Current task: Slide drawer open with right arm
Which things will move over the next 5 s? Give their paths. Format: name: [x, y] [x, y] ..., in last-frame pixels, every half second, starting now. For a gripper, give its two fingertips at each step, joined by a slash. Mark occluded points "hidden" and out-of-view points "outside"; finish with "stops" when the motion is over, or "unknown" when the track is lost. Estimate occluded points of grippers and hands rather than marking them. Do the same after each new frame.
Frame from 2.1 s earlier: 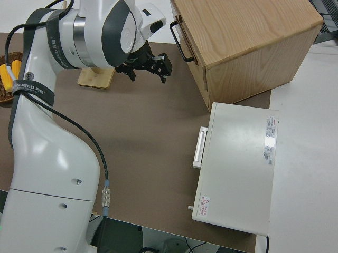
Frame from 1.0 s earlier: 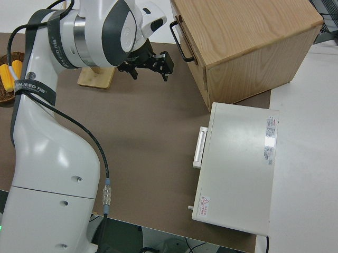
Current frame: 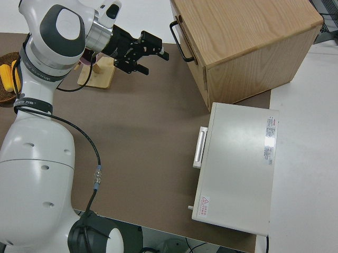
wooden drawer with black handle: [225, 36] [225, 36] [225, 36] [225, 36] [225, 36] [225, 36] [225, 36] [225, 36] [215, 39] [200, 45] [186, 50]
black two-finger gripper: [147, 73]/[168, 58] [157, 71]/[173, 54] [164, 66]/[175, 47] [171, 59]/[176, 39] [178, 53]/[178, 32] [177, 50]/[176, 29] [179, 46]/[177, 31] [181, 42]/[180, 33] [173, 45]/[171, 37] [158, 50]/[157, 43] [144, 55]/[142, 49]

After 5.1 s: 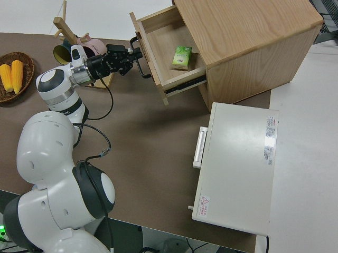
wooden drawer with black handle: [184, 51] [172, 56] [160, 60] [152, 63] stops
small green carton: [182, 58] [170, 63] [158, 67] [150, 71] stops
black two-finger gripper: [142, 55]/[140, 50] [130, 60]/[128, 55] [118, 65]/[116, 60] [109, 69]/[107, 63] [107, 72]/[103, 63] [104, 75]/[99, 62] [103, 75]/[99, 63] [102, 73]/[101, 65] [100, 71]/[104, 66] [123, 68]/[147, 69] [136, 70]/[167, 73]

